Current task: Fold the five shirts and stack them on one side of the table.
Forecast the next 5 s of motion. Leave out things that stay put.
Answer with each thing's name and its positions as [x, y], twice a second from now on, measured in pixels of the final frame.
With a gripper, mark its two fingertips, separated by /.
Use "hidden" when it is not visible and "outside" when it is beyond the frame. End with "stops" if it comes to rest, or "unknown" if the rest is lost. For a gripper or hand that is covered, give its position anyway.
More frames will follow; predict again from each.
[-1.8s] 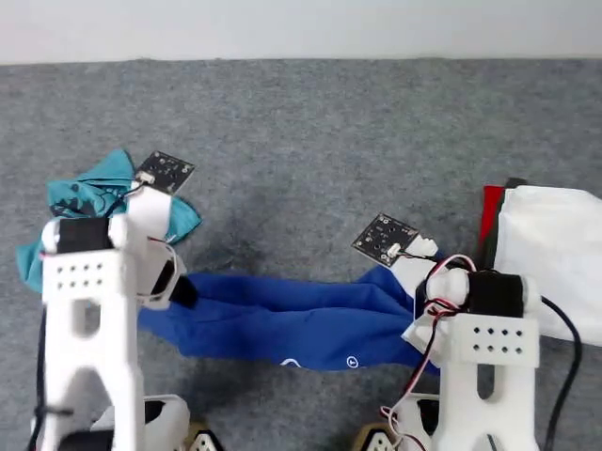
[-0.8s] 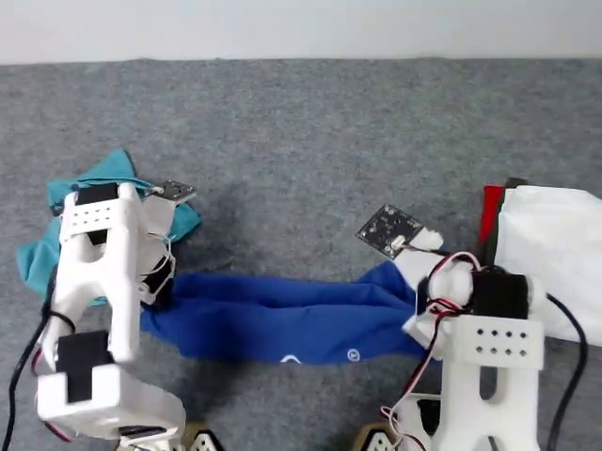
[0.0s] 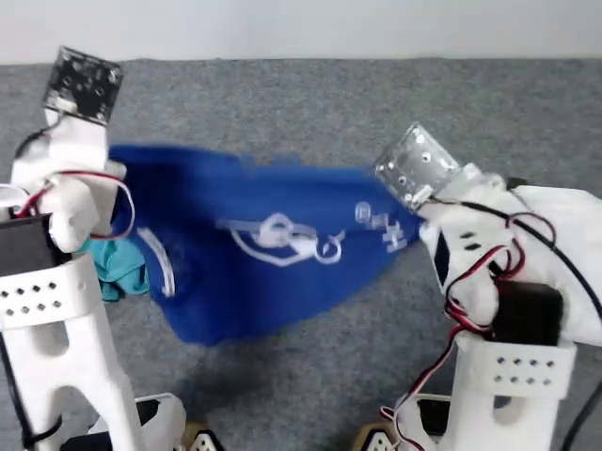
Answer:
blue T-shirt: [254, 237] [246, 105] [259, 186] [292, 256] [290, 276] [290, 276] [290, 276] [290, 276] [290, 274] [290, 271] [293, 280]
left gripper: [113, 162]/[105, 162] [66, 14]/[56, 14] [139, 130]/[132, 128] [143, 274]/[135, 272] [150, 318]/[143, 318] stops
right gripper: [453, 202]/[461, 199] [463, 68]/[470, 64] [435, 183]/[442, 180] [420, 287]/[427, 283] [414, 321]/[440, 312] [406, 333]/[436, 327] [402, 333]/[431, 326] [401, 329]/[413, 325] [404, 314]/[411, 311] [415, 298]/[423, 295] [412, 322]/[433, 317]

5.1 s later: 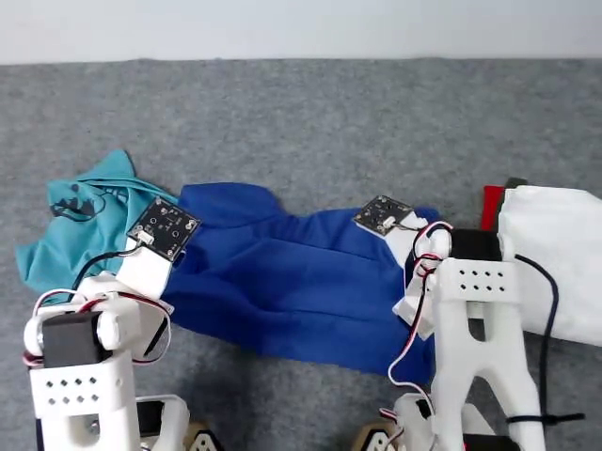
blue T-shirt: [293, 282] [295, 283] [295, 284] [295, 284] [295, 284] [295, 282] [289, 273] [280, 275] stops
left gripper: [150, 318]/[143, 318] [150, 318]/[143, 318] [150, 318]/[143, 318] [150, 318]/[143, 318] [150, 318]/[143, 318] [150, 318]/[143, 318] [155, 309]/[139, 311] [172, 279]/[124, 288] [176, 293]/[135, 296] [180, 307]/[146, 304] [184, 320]/[156, 312]
right gripper: [410, 329]/[435, 323] [401, 345]/[427, 337] [411, 342]/[436, 336] [412, 345]/[437, 338] [410, 350]/[435, 343] [411, 351]/[423, 346] [422, 299]/[429, 297] [429, 287]/[437, 284] [434, 288]/[442, 286] [440, 290]/[447, 287] [444, 291]/[451, 288]

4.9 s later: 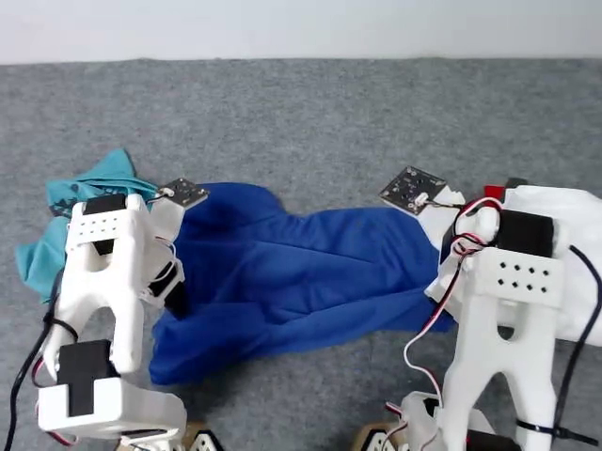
left gripper: [183, 318]/[155, 310] [186, 329]/[160, 319] [189, 336]/[179, 331] [168, 320]/[160, 317] [148, 301]/[141, 299] [167, 328]/[141, 321] [182, 342]/[153, 335] [194, 342]/[166, 335] [198, 341]/[177, 335] [196, 340]/[185, 336] [195, 342]/[171, 334]

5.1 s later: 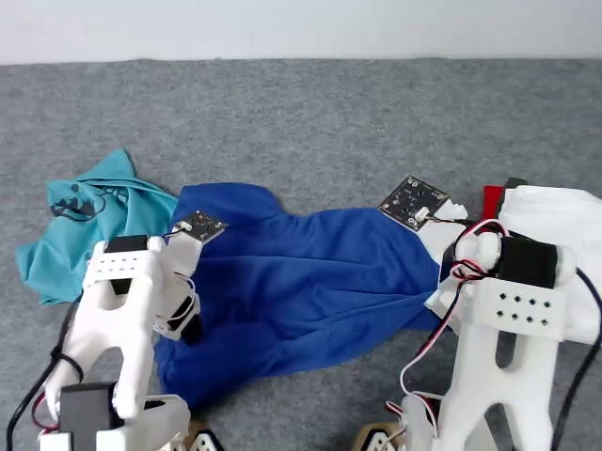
blue T-shirt: [280, 287] [280, 287] [280, 287] [279, 284] [280, 273] [278, 252] [275, 224] [277, 212] [287, 226] [295, 224] [299, 202]
left gripper: [195, 343]/[167, 334] [201, 350]/[174, 340] [196, 353]/[188, 349] [179, 323]/[172, 320] [156, 280]/[149, 279] [108, 230]/[101, 230] [43, 174]/[38, 174] [27, 126]/[21, 127] [82, 90]/[75, 91] [128, 53]/[121, 54] [159, 29]/[152, 27]
right gripper: [448, 295]/[455, 292] [448, 295]/[455, 292] [448, 295]/[455, 292] [448, 295]/[455, 292] [459, 274]/[466, 271] [495, 237]/[505, 233] [549, 190]/[562, 184] [562, 154]/[575, 148] [513, 134]/[523, 130] [478, 109]/[485, 106] [464, 89]/[472, 86]

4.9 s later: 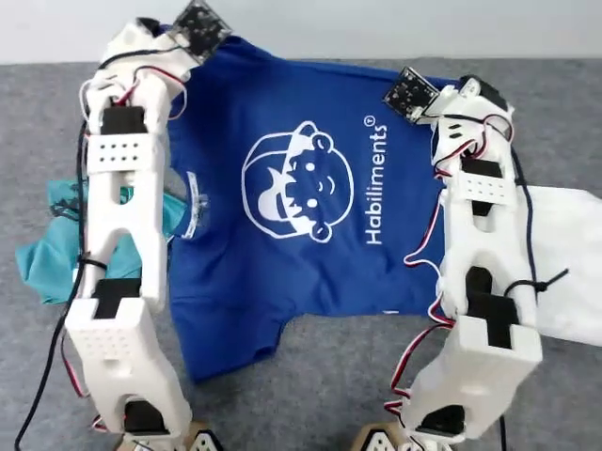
blue T-shirt: [299, 199] [298, 222] [293, 252] [293, 264] stops
left gripper: [158, 23]/[150, 21] [167, 81]/[160, 79] [176, 178]/[168, 177] [186, 283]/[178, 281] [175, 321]/[163, 315] [172, 323]/[149, 316] [175, 301]/[144, 295] [175, 298]/[151, 293] [176, 300]/[157, 295] stops
right gripper: [465, 81]/[472, 77] [458, 146]/[466, 143] [451, 215]/[458, 212] [450, 269]/[458, 266] [457, 290]/[467, 286] [450, 283]/[468, 279] [432, 252]/[458, 247] [421, 229]/[449, 224] [421, 209]/[449, 206] [433, 220]/[448, 217] [444, 209]/[452, 207]

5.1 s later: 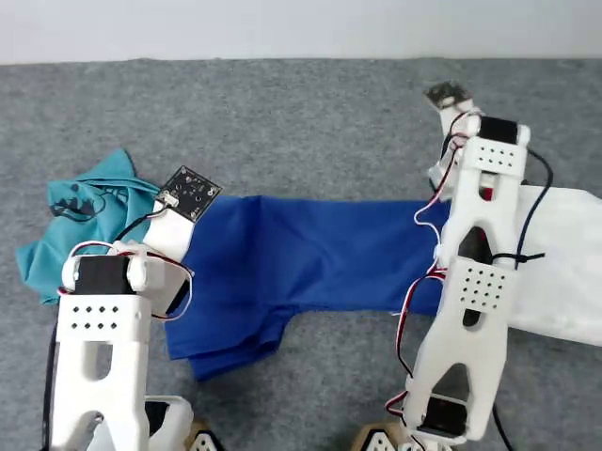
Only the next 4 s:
left gripper: [177, 303]/[158, 297] [166, 284]/[147, 278] [71, 288]/[51, 289] [52, 303]/[33, 307] [32, 319]/[15, 326] [18, 336]/[2, 343] [15, 342]/[1, 350] [17, 342]/[2, 350] [26, 342]/[9, 350]
right gripper: [446, 205]/[453, 203] [442, 214]/[453, 211] [395, 228]/[420, 222] [334, 273]/[350, 259] [272, 317]/[281, 295] [234, 350]/[237, 323] [242, 356]/[242, 330] [240, 351]/[240, 325] [235, 350]/[235, 325]

